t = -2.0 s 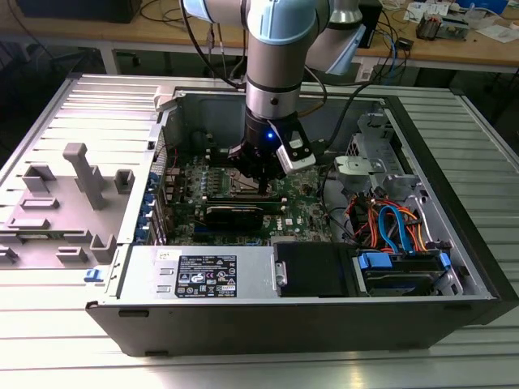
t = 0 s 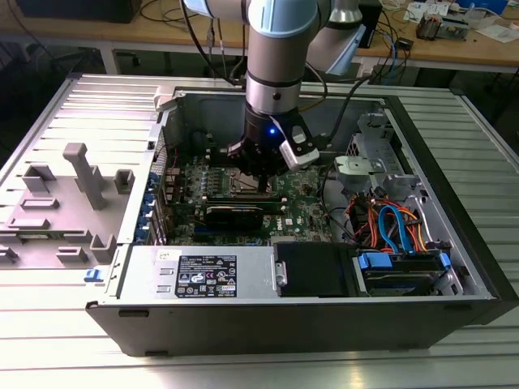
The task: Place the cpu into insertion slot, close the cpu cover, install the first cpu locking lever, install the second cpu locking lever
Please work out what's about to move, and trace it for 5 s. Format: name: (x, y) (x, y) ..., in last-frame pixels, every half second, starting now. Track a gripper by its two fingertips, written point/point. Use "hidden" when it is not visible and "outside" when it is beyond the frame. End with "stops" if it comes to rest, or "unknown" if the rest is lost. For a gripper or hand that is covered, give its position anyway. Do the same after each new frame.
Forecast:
gripper: (262, 188)/(261, 188) (259, 188)/(259, 188) (251, 188)/(251, 188) (244, 188)/(244, 188) (240, 189)/(240, 189) (240, 190)/(240, 190) (236, 190)/(236, 190) (233, 190)/(232, 190) stops

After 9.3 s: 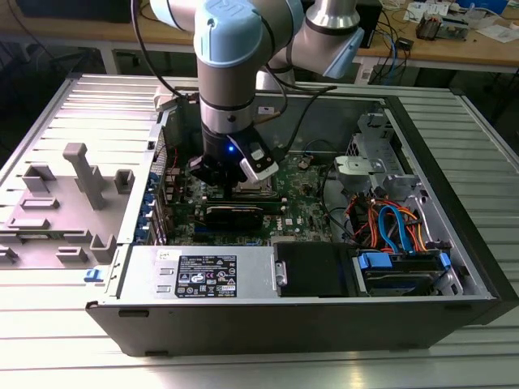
gripper: (227, 194)/(227, 194) (227, 193)/(227, 193) (227, 190)/(227, 190) (227, 181)/(227, 181) (227, 171)/(227, 171) (231, 170)/(231, 170) (233, 171)/(233, 171) stops

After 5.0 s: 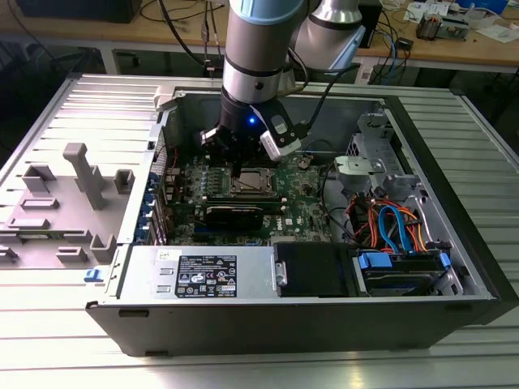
gripper: (235, 173)/(235, 173) (236, 173)/(236, 173) (238, 174)/(238, 174) (238, 177)/(238, 177) (239, 179)/(238, 179) (239, 182)/(238, 182) (238, 184)/(238, 184) (238, 184)/(238, 184) (237, 185)/(236, 185) (235, 187)/(235, 187) (234, 189)/(234, 189)

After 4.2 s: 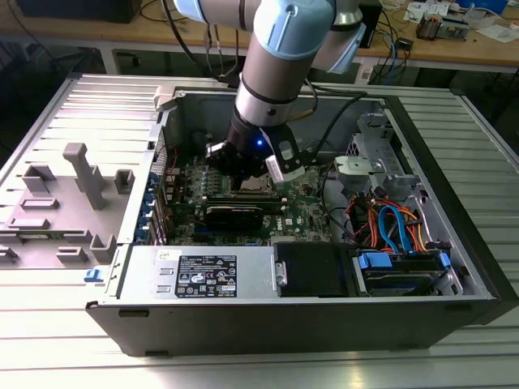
gripper: (236, 186)/(235, 186) (235, 188)/(234, 188) (234, 189)/(234, 189) (232, 191)/(232, 191) (231, 193)/(230, 193) (230, 193)/(230, 193) (231, 193)/(231, 193) (227, 193)/(227, 193) stops

